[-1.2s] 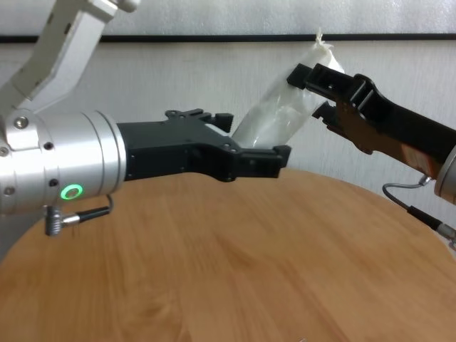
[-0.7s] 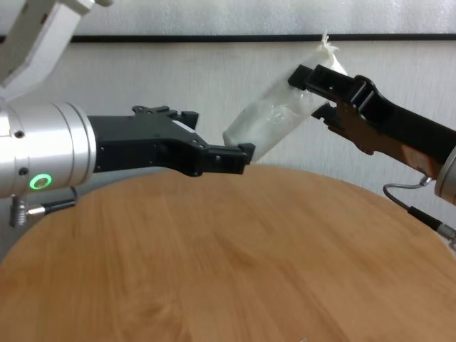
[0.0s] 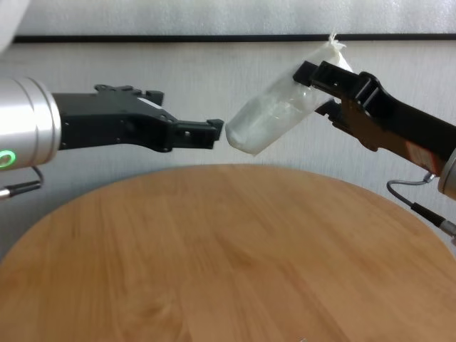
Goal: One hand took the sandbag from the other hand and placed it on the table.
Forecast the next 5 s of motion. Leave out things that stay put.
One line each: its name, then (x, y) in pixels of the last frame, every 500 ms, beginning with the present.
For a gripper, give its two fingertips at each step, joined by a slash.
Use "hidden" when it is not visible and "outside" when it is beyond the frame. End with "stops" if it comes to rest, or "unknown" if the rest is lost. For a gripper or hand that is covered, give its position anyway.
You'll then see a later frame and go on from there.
white plastic sandbag: (288, 99) (290, 98) (291, 97) (294, 100) (299, 105) (315, 111) (345, 130) (374, 150) (397, 174) (410, 196) (409, 216)
robot's left gripper: (162, 85)/(217, 109) (129, 78)/(187, 101) (103, 84)/(164, 108) (113, 87)/(174, 110) (121, 85)/(182, 108) (118, 85)/(179, 109) stops
robot's right gripper: (302, 66)/(313, 91) (304, 64)/(315, 89) (306, 63)/(317, 88) (306, 67)/(317, 92) (309, 73)/(323, 96) (324, 83)/(340, 102) (346, 104)/(365, 120) (372, 125)/(394, 139) (391, 150)/(415, 161) (401, 173)/(426, 183) (398, 191)/(423, 201)

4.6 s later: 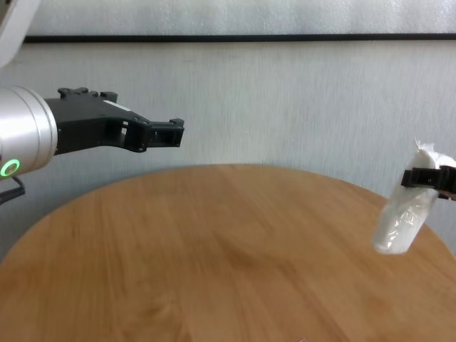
white plastic sandbag: (413, 200) (408, 219) (401, 227) (398, 224) (394, 222) (388, 237) (373, 235) (377, 236) stops
robot's right gripper: (402, 176)/(427, 187) (396, 195)/(421, 205) (391, 203)/(415, 212) (389, 201)/(418, 212) (384, 197)/(425, 213) (383, 196)/(428, 214) (383, 196)/(428, 214) (382, 196)/(427, 213) (359, 183)/(404, 199) (316, 159)/(360, 170) (272, 125)/(316, 134)

